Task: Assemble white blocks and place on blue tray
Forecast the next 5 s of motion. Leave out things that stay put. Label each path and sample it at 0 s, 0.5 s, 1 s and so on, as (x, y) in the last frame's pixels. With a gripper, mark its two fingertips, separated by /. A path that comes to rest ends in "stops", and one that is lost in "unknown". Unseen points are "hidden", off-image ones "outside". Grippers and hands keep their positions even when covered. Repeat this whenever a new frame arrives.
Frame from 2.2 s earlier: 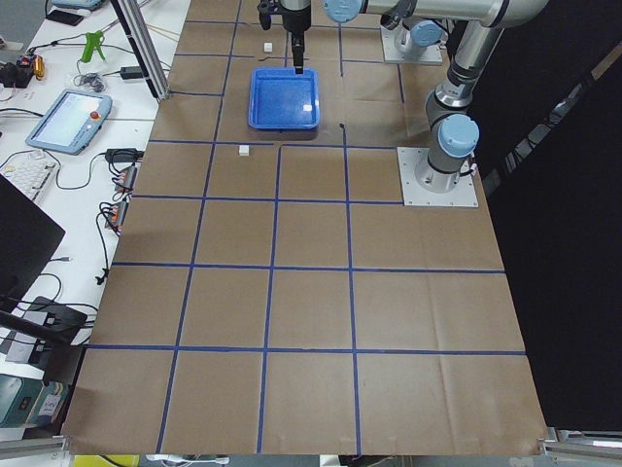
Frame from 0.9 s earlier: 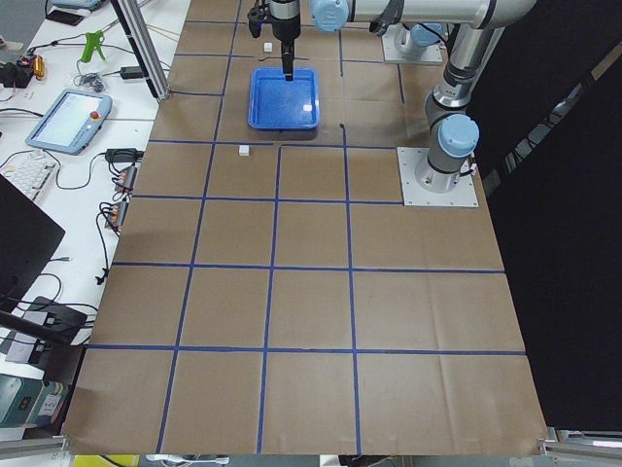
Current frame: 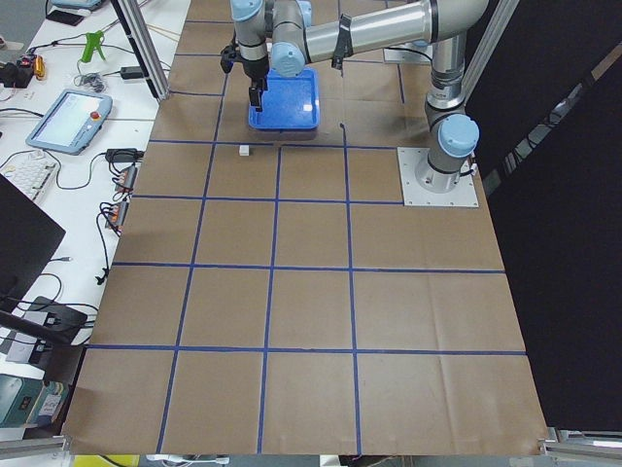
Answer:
white block: (244, 150) (244, 150) (244, 149) (244, 148) (245, 147) (252, 126) (260, 103) (267, 98) (273, 101) (280, 103) (287, 105)
robot's left gripper: (257, 114)/(263, 95) (245, 140)/(250, 121) (241, 155)/(247, 137) (240, 158)/(245, 143) (241, 153)/(244, 146) (247, 127)/(251, 121) (256, 104)/(264, 102) (266, 98)/(274, 97) (280, 100)/(288, 100) (281, 102)/(290, 102) (277, 102)/(294, 102)
robot's right gripper: outside outside outside (272, 10)/(251, 10) (273, 28)/(253, 28) (279, 39)/(259, 39) (282, 43)/(263, 44) (282, 46)/(263, 47) (277, 48)/(265, 48) (274, 48)/(266, 48) (271, 44)/(264, 44)

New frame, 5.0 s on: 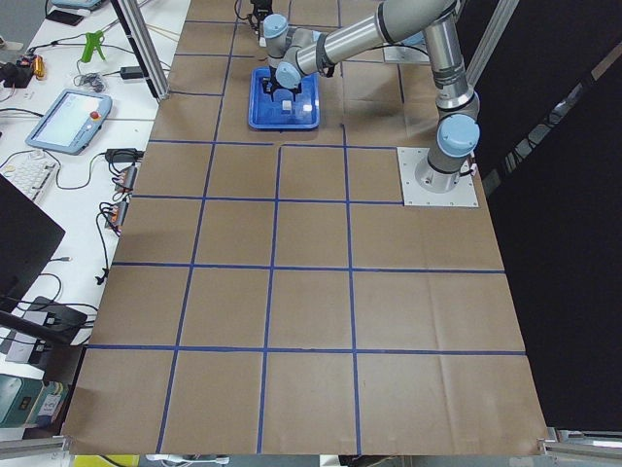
white block: (263, 42) hidden hidden (274, 66) (275, 74) (277, 87) (280, 93) (282, 95) (284, 97) stops
robot's left gripper: (277, 102)/(294, 101) (272, 87)/(294, 86) (279, 61)/(304, 56) (290, 59)/(315, 49) (300, 55)/(319, 40) (303, 52)/(313, 33) (303, 50)/(309, 30) stops
robot's right gripper: (271, 44)/(263, 44) (266, 30)/(258, 30) (276, 36)/(268, 36) (278, 54)/(270, 53) (283, 76)/(274, 74) (283, 89)/(275, 87) (288, 95)/(280, 94) (290, 98)/(282, 96) stops

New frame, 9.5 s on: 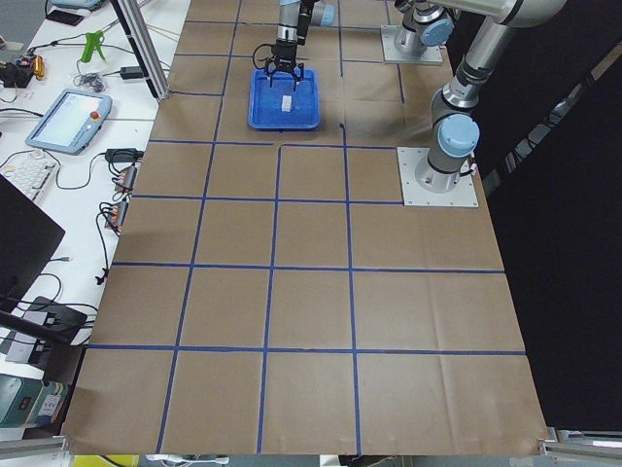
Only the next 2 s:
robot's right gripper: (295, 89)/(273, 86) (292, 61)/(272, 57) (292, 31)/(279, 23) (294, 3)/outside outside

